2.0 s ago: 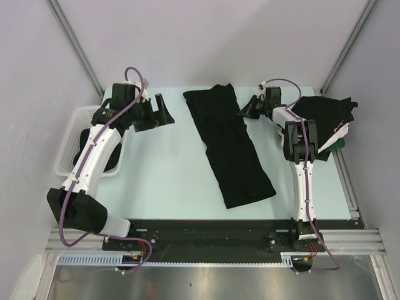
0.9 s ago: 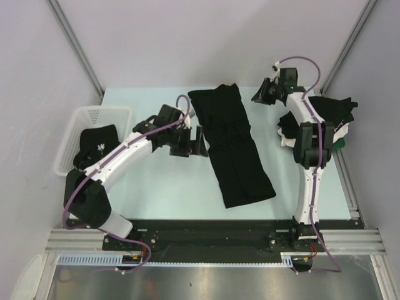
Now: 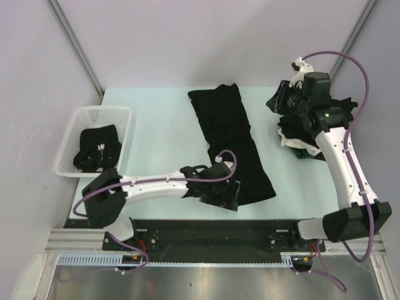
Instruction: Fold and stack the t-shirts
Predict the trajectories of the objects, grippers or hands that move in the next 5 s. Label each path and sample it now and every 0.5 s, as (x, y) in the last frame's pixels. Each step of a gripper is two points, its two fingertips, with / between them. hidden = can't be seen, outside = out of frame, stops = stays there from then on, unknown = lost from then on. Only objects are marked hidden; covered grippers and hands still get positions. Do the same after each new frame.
black t-shirt: (231, 145) (231, 145) (231, 145) (232, 145) (233, 146) (233, 146) (232, 146) (231, 147) (230, 149) (227, 151) (222, 155)
robot's left gripper: (216, 203)/(236, 208) (226, 198)/(246, 202) (219, 202)/(239, 205) (224, 201)/(244, 204) (234, 210)/(239, 211) (231, 211)/(241, 213) (236, 209)/(244, 210) (237, 208)/(240, 209) (237, 208)/(237, 208) (214, 214)/(214, 214) (200, 220)/(200, 220)
robot's right gripper: (267, 103)/(271, 103) (267, 108)/(271, 108) (265, 117)/(270, 117) (266, 119)/(271, 119) (268, 122)/(273, 122) (269, 123)/(274, 123) (269, 126)/(274, 125) (269, 129)/(275, 129) (269, 130)/(274, 130) (269, 133)/(274, 132) (270, 148)/(279, 148)

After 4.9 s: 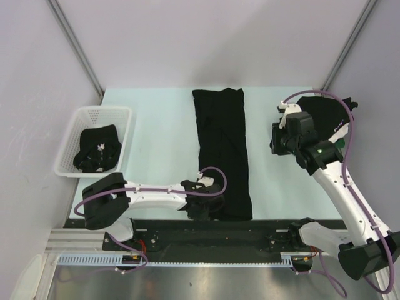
black t-shirt: (223, 154) (221, 155) (221, 155) (221, 155) (221, 155) (221, 155) (221, 155) (221, 154) (221, 152) (221, 142) (220, 134)
robot's left gripper: (202, 219)/(202, 219) (201, 221)/(201, 221) (201, 221)/(201, 221) (205, 219)/(205, 219) (204, 219)/(204, 219) (204, 219)/(204, 219) (204, 219)/(204, 219) (203, 219)/(203, 219) (202, 208)/(202, 208) (198, 186)/(198, 186) (200, 153)/(200, 153)
robot's right gripper: (271, 144)/(276, 144) (260, 167)/(269, 167) (253, 187)/(263, 189) (251, 203)/(261, 205) (247, 212)/(258, 214) (243, 213)/(254, 215) (241, 214)/(250, 216) (245, 215)/(245, 215) (243, 208)/(243, 208) (246, 178)/(246, 178) (247, 157)/(247, 157)

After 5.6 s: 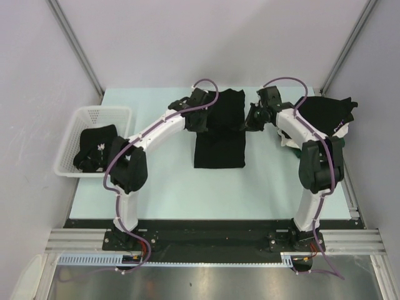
robot's left gripper: (200, 130)/(200, 130) (199, 128)/(199, 128) (200, 125)/(203, 125) (196, 121)/(196, 121) (197, 134)/(197, 134) (197, 134)/(197, 134) (196, 134)/(196, 134) (203, 138)/(203, 138) (206, 122)/(206, 122) (202, 123)/(202, 123) (200, 133)/(200, 133)
robot's right gripper: (242, 129)/(242, 129) (240, 123)/(240, 123) (241, 125)/(246, 127) (245, 116)/(245, 116) (231, 130)/(231, 130) (223, 131)/(223, 131) (227, 119)/(227, 119) (235, 111)/(235, 111) (241, 108)/(241, 108) (243, 115)/(243, 115) (242, 120)/(242, 120)

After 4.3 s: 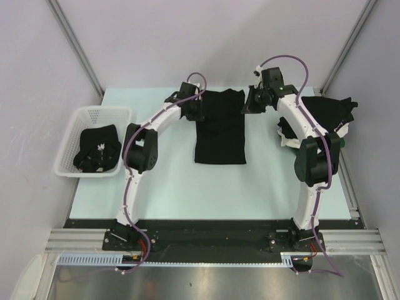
robot's left gripper: (204, 120)/(204, 120) (199, 124)/(199, 124) (204, 140)/(204, 140) (207, 135)/(207, 135) (200, 126)/(200, 126) (199, 129)/(199, 129) (192, 139)/(194, 139) (191, 144)/(193, 144) (190, 146)/(192, 145) (187, 156)/(190, 155) (190, 155)/(193, 155)
robot's right gripper: (243, 112)/(243, 112) (242, 118)/(242, 118) (245, 121)/(245, 121) (248, 122)/(248, 122) (250, 122)/(250, 122) (250, 130)/(250, 130) (247, 152)/(251, 153) (241, 161)/(246, 162) (240, 161)/(243, 162) stops

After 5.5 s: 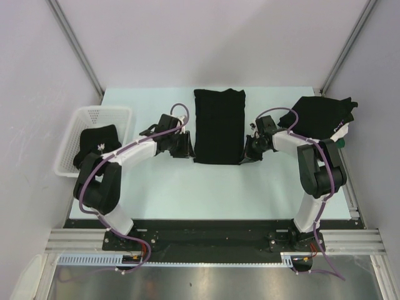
black t-shirt: (219, 127) (219, 127) (221, 131) (222, 136) (224, 140) (225, 143) (226, 141) (225, 138) (225, 136) stops
robot's left gripper: (190, 157)/(195, 156) (192, 161)/(198, 160) (197, 160)/(201, 160) (200, 161)/(200, 161) (203, 174)/(203, 174) (198, 178)/(198, 178) (209, 146)/(209, 146) (201, 122)/(201, 122) (207, 117)/(207, 117) (205, 118)/(205, 118) (203, 119)/(204, 119)
robot's right gripper: (240, 162)/(240, 162) (242, 163)/(242, 163) (244, 163)/(244, 163) (244, 163)/(244, 163) (248, 171)/(248, 171) (252, 181)/(252, 181) (250, 149)/(250, 149) (250, 125)/(250, 125) (253, 125)/(253, 125) (250, 117)/(250, 117) (247, 119)/(248, 119)

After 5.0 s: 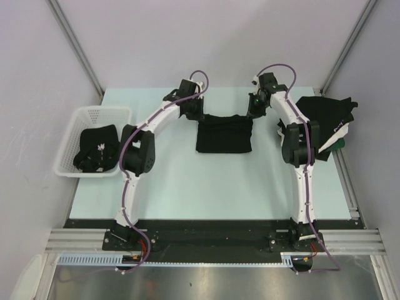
robot's left gripper: (203, 119)/(203, 119) (196, 116)/(201, 116) (196, 113)/(200, 113) (199, 122)/(201, 121) (203, 124)/(203, 124) (207, 126)/(207, 126) (214, 120)/(214, 120) (204, 116)/(204, 116) (199, 122)/(199, 122) (194, 117)/(196, 116) (190, 127)/(194, 125)
robot's right gripper: (247, 119)/(248, 119) (251, 113)/(255, 113) (243, 106)/(244, 106) (231, 117)/(231, 117) (232, 121)/(232, 121) (243, 111)/(243, 111) (245, 117)/(245, 117) (251, 118)/(251, 118) (252, 119)/(253, 119) (254, 136)/(260, 138) (247, 143)/(259, 149)

